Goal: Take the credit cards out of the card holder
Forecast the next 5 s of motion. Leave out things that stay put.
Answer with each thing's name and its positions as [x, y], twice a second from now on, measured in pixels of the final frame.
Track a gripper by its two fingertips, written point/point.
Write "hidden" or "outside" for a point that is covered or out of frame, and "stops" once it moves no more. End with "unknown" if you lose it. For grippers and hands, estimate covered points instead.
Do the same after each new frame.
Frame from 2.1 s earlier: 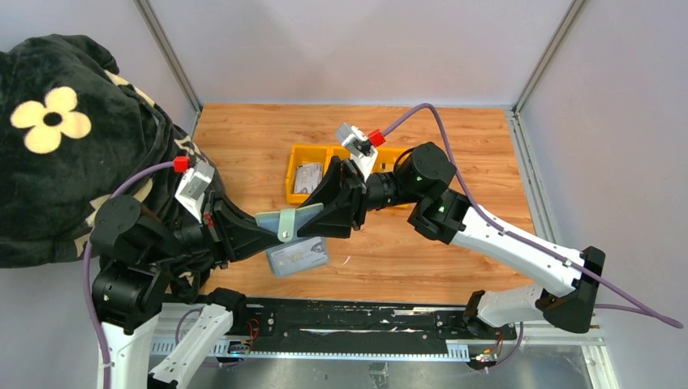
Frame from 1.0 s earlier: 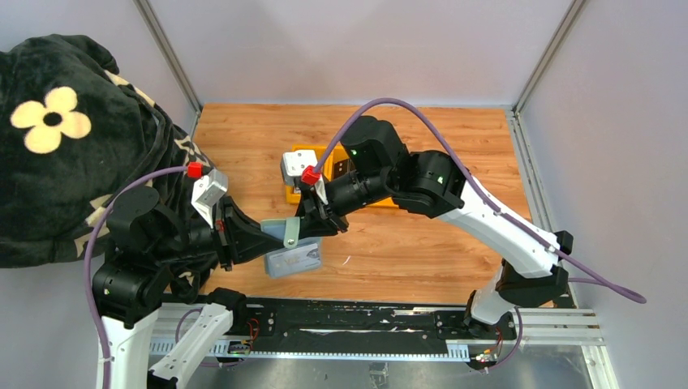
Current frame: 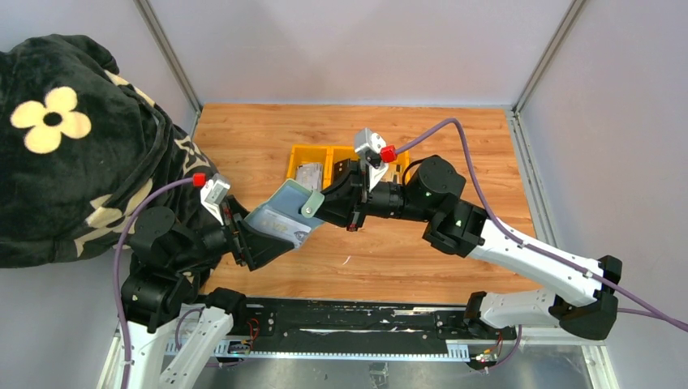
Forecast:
mint green card holder: [285, 215] [283, 212] [283, 212] [282, 201] [286, 196] [289, 194] [289, 199] [288, 204] [288, 213] [290, 221] [294, 228]
silver credit card: [279, 227] [278, 223] [275, 222] [272, 211] [273, 205] [273, 202] [274, 204] [274, 208] [274, 214] [274, 220] [279, 227]
robot's left gripper: [286, 229]/[293, 243] [285, 231]/[287, 236] [277, 225]/[287, 242] [273, 214]/[288, 237] [273, 213]/[283, 230] [271, 205]/[280, 217] [278, 210]/[280, 214] [274, 214]/[276, 218] [271, 220]/[274, 225] [270, 225]/[273, 230] [274, 229]/[276, 235]
robot's right gripper: [299, 206]/[299, 206] [289, 209]/[291, 197] [294, 205]/[294, 204] [294, 198]/[294, 197] [298, 190]/[298, 190] [302, 195]/[302, 195] [303, 197]/[304, 196] [309, 204]/[316, 182] [294, 196]/[309, 164] [295, 223]/[306, 191] [299, 228]/[299, 227]

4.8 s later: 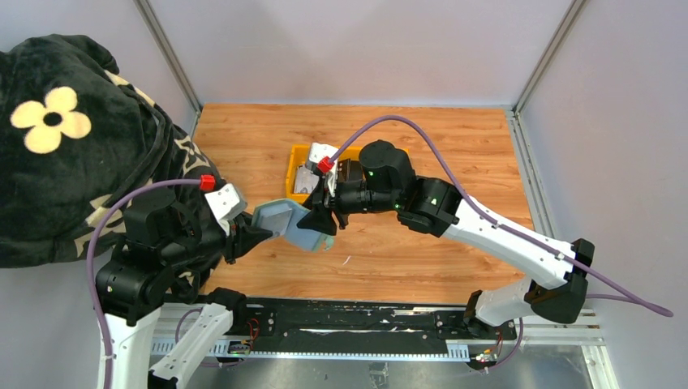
mint green card holder: [290, 224] [299, 233] [299, 234] [302, 238] [304, 240] [303, 239] [303, 239] [301, 235] [302, 238] [304, 231] [295, 209]
silver credit card: [274, 221] [284, 233] [284, 233] [287, 238] [289, 240] [289, 239] [290, 238] [288, 236] [289, 240] [289, 232] [283, 210]
robot's left gripper: [271, 226]/[274, 231] [271, 220]/[284, 247] [271, 217]/[287, 246] [284, 225]/[290, 249] [288, 238]/[289, 249] [290, 244]/[289, 253] [291, 245]/[290, 250] [287, 237]/[288, 245] [295, 238]/[293, 253] [294, 242]/[293, 247] [286, 209]/[289, 213]
robot's right gripper: [297, 225]/[300, 210] [303, 234]/[303, 233] [306, 236]/[306, 235] [310, 245]/[310, 245] [314, 249]/[314, 248] [314, 248]/[314, 247] [319, 263]/[311, 238] [308, 241]/[308, 240] [310, 247]/[310, 247] [318, 241]/[312, 216] [326, 199]/[326, 181]

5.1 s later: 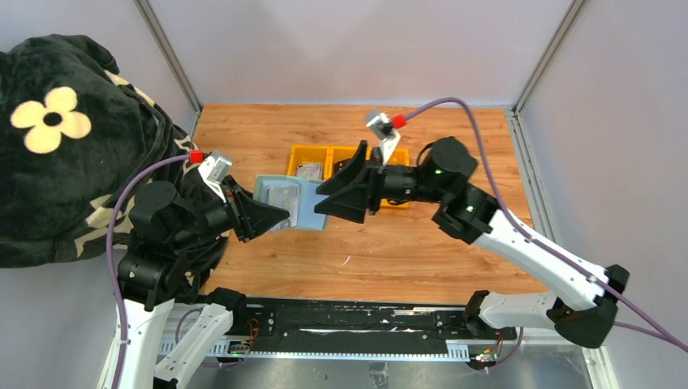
mint green card holder: [292, 203] [295, 201] [295, 204] [297, 209] [299, 211] [298, 210] [296, 209] [295, 213] [293, 225] stops
silver credit card: [282, 205] [285, 204] [286, 207] [290, 213] [296, 215] [300, 215] [311, 209] [339, 183] [344, 152] [331, 163] [318, 174]
robot's left gripper: [286, 208]/[289, 212] [290, 208]/[292, 212] [293, 212]/[294, 216] [296, 219]/[296, 226] [297, 221]/[296, 225] [296, 218]/[296, 222] [296, 217]/[296, 221] [290, 219]/[291, 225] [284, 231]/[285, 237] stops
robot's right gripper: [315, 206]/[316, 190] [301, 217]/[302, 208] [299, 213]/[299, 212] [304, 218]/[304, 218] [312, 220]/[312, 220] [309, 220]/[307, 215] [308, 214]/[308, 214] [361, 171]/[361, 171] [335, 159]/[335, 159] [308, 164]/[308, 164] [303, 171]/[304, 171]

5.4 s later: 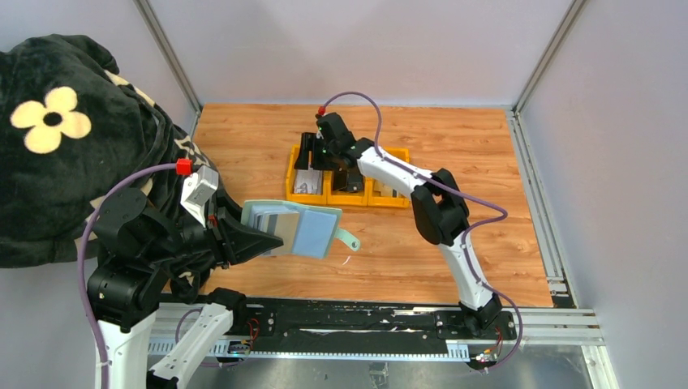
mint green card holder: [292, 229] [293, 231] [294, 230] [295, 229] [302, 228] [304, 229] [303, 233] [306, 235] [308, 240] [312, 243] [313, 242]
robot's right gripper: [295, 165]/[311, 166] [313, 129]/[331, 124] [318, 200]/[318, 182] [311, 233]/[311, 223] [310, 223]/[310, 223] [314, 226]/[314, 226] [314, 233]/[314, 233] [309, 245]/[308, 222] [303, 237]/[303, 234] [311, 240]/[310, 237] [312, 241]/[311, 238]

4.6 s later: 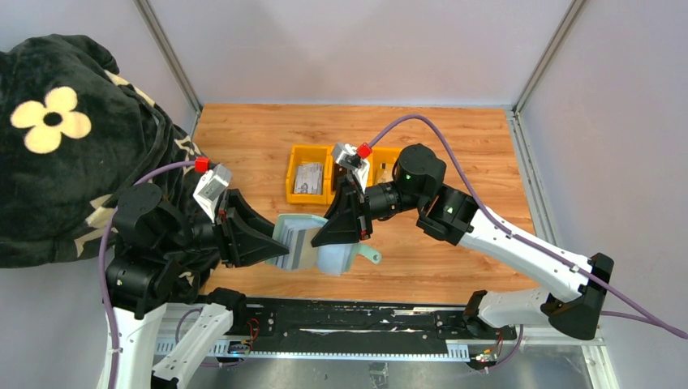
mint green card holder: [314, 244] [313, 242] [307, 237] [303, 235] [296, 233] [296, 232] [301, 230] [307, 227] [307, 214] stops
robot's left gripper: [289, 240]/[288, 250] [288, 237]/[288, 241] [283, 229]/[284, 233] [278, 225]/[280, 229] [277, 223]/[279, 227] [277, 221]/[279, 225] [278, 214]/[282, 228] [283, 216]/[292, 238] [278, 216]/[296, 243] [271, 212]/[293, 235] [283, 214]/[299, 243]
robot's right gripper: [311, 240]/[311, 238] [312, 241]/[311, 239] [324, 253]/[317, 231] [324, 253]/[319, 234] [318, 242]/[319, 231] [317, 238]/[318, 228] [317, 234]/[317, 234] [326, 222]/[326, 222] [321, 205]/[321, 205] stops

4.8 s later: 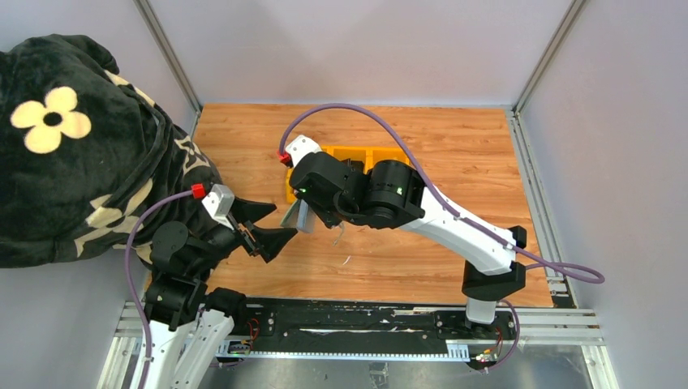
mint green card holder: [307, 214] [299, 212] [300, 224] [302, 236] [303, 246] [307, 242] [309, 223] [297, 200] [297, 200] [298, 203] [300, 208]
robot's left gripper: [277, 206]/[297, 229] [281, 210]/[299, 238] [271, 201]/[293, 229] [284, 223]/[292, 244] [295, 233]/[295, 249] [294, 247]/[294, 251] [296, 228]/[297, 231] [284, 202]/[286, 204] [289, 207]/[291, 210] [294, 213]/[295, 215] [293, 213]/[294, 216]
robot's right gripper: [322, 206]/[322, 206] [312, 204]/[312, 204] [305, 224]/[305, 224] [319, 235]/[319, 235] [319, 250]/[319, 250] [326, 253]/[326, 253] [333, 221]/[335, 202] [317, 212]/[318, 194] [300, 223]/[302, 211] [305, 223]/[306, 211] [303, 215]/[303, 215]

